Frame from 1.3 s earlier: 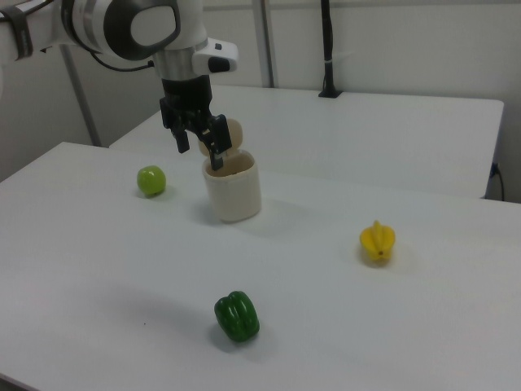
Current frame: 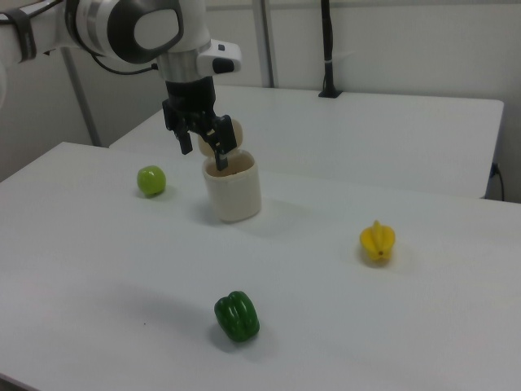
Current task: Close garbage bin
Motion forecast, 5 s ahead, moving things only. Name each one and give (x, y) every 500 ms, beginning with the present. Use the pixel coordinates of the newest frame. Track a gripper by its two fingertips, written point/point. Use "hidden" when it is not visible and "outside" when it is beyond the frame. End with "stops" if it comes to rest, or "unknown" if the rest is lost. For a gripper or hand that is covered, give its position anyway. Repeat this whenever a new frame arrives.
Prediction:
cream garbage bin lid: (221, 138) (221, 138) (221, 138) (221, 138) (221, 138) (221, 138) (221, 138) (223, 143) (226, 153) (228, 161) (230, 163)
gripper: (222, 167)/(190, 153) (223, 159)/(189, 147) (222, 144)/(214, 141) (238, 122)/(237, 122) (227, 107)/(227, 107) (227, 102)/(227, 102) (212, 105)/(212, 105) (222, 126)/(222, 126) (233, 142)/(233, 142) (234, 169)/(233, 169) (234, 169)/(234, 169)

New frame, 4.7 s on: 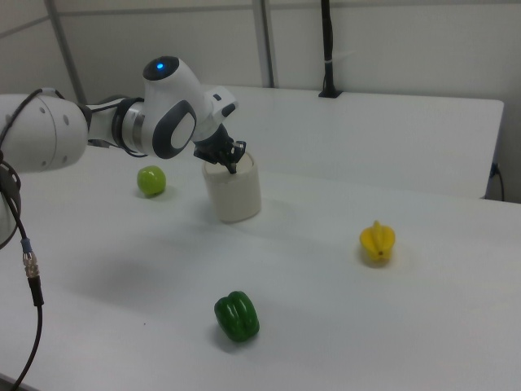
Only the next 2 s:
gripper: (234, 169)/(234, 169) (234, 166)/(233, 166) (221, 164)/(219, 163) (222, 172)/(205, 166) (229, 170)/(195, 155)

